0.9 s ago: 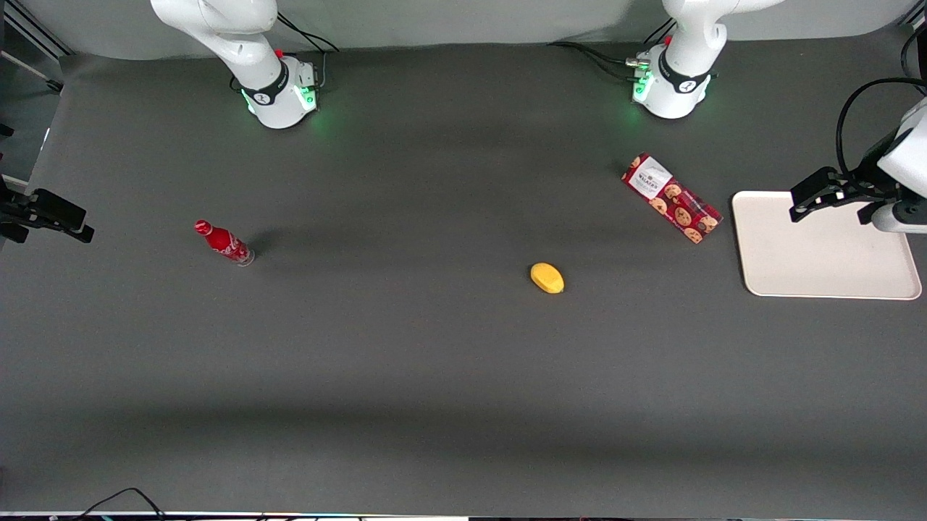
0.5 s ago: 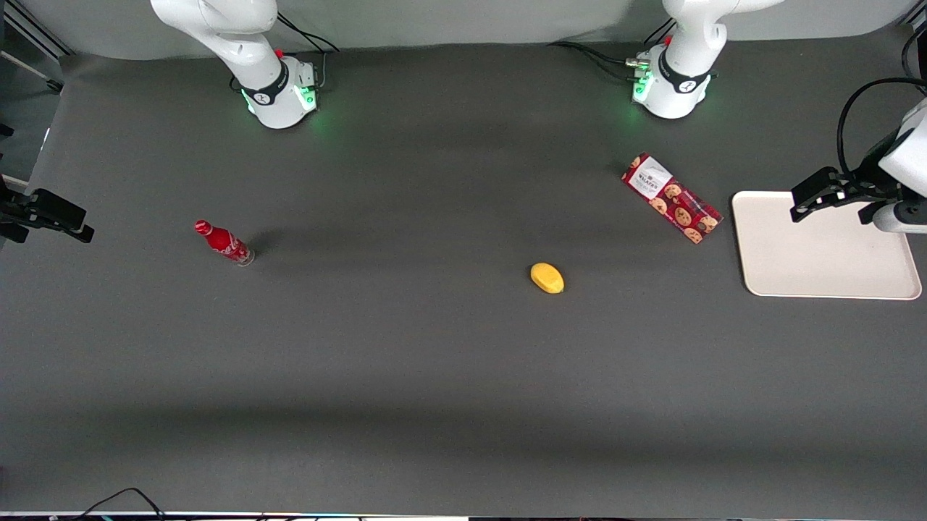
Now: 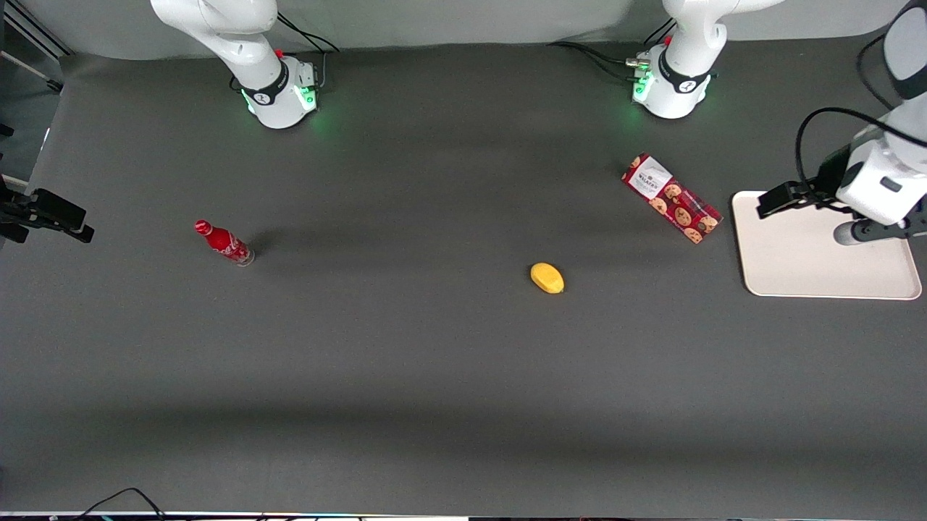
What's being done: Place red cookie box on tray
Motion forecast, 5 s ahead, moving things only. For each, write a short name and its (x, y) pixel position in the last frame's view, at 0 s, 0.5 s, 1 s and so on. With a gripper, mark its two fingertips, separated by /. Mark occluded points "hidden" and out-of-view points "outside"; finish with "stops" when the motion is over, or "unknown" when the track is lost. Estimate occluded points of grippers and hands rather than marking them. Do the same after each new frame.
red cookie box: (672, 198) (672, 198) (672, 198) (672, 198) (672, 198) (672, 199) (671, 199) (675, 202) (714, 206) (829, 196) (909, 199)
gripper: (762, 213)/(815, 204) (718, 190)/(757, 168) (681, 178)/(713, 155) (666, 188)/(695, 166) (662, 206)/(688, 185) (655, 207)/(680, 187) (663, 201)/(668, 197) (663, 202)/(666, 200) (703, 207)/(707, 205) (819, 195)/(824, 194) (925, 182)/outside

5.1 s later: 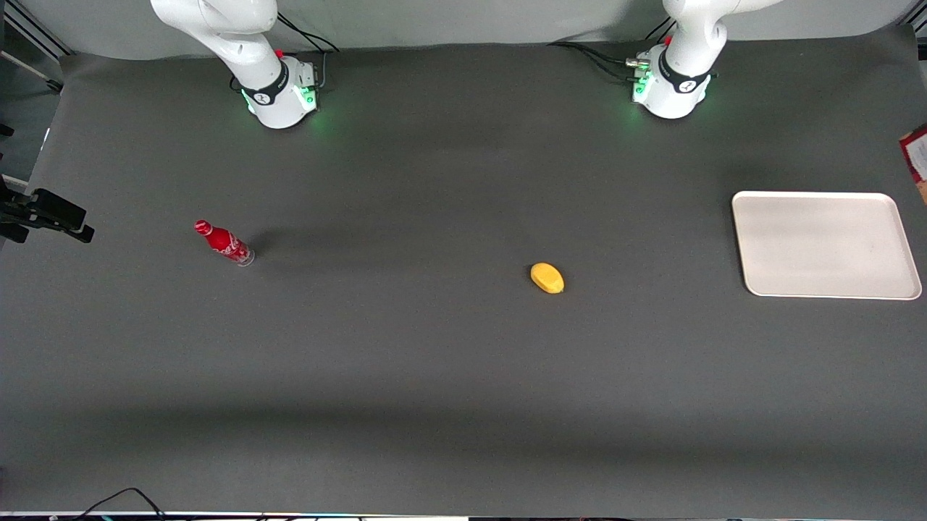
red cookie box: (926, 201) (926, 219) (904, 227) (897, 232) stops
gripper: outside outside (892, 227)/(897, 227) (888, 232)/(892, 232) (888, 233)/(893, 233) (882, 234)/(901, 235) (897, 236)/outside outside outside (833, 217)/(898, 216) (764, 210)/(827, 208)

